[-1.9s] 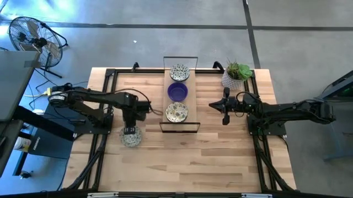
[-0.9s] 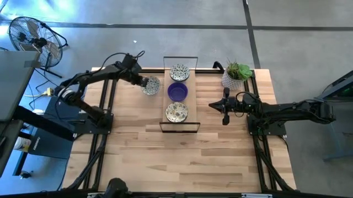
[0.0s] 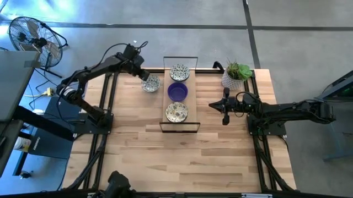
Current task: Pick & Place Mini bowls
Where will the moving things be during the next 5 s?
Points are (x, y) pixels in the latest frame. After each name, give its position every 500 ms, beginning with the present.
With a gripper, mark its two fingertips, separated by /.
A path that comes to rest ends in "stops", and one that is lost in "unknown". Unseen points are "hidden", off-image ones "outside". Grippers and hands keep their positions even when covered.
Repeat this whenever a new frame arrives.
white speckled mini bowl: (151, 83) (151, 83) (151, 83) (151, 83) (151, 83) (151, 83) (149, 83) (149, 78) (158, 68) (169, 64) (177, 69)
robot's left gripper: (144, 74)/(147, 75) (150, 81)/(150, 81) (150, 91)/(151, 94) (147, 87)/(149, 94) (148, 87)/(149, 93) (148, 89)/(148, 91) (147, 89)/(148, 93) (148, 91)/(148, 91) (158, 74)/(158, 75) (172, 72)/(172, 72) (177, 75)/(177, 76)

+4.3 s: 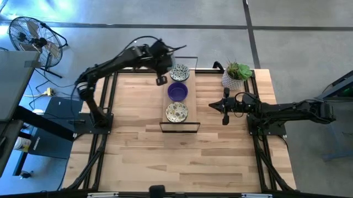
white speckled mini bowl: (166, 63) (174, 67) (180, 70) stops
robot's left gripper: (167, 72)/(167, 72) (176, 74)/(176, 75) (178, 76)/(178, 76) (178, 76)/(178, 77) (180, 78)/(180, 78) (178, 76)/(178, 80) (177, 78)/(177, 80) (176, 75)/(177, 80) (180, 74)/(181, 75) (178, 77)/(178, 77) (166, 86)/(166, 86)

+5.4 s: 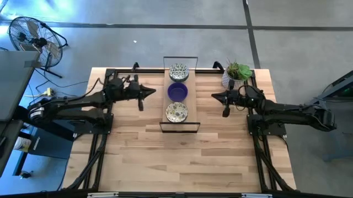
robot's left gripper: (157, 89)/(157, 89) (148, 94)/(148, 94) (141, 96)/(141, 96) (138, 98)/(138, 98) stops
robot's right gripper: (211, 95)/(211, 95) (214, 96)/(214, 96) (221, 92)/(221, 92) (224, 94)/(224, 94) (223, 101)/(223, 101) (224, 95)/(224, 95) stops

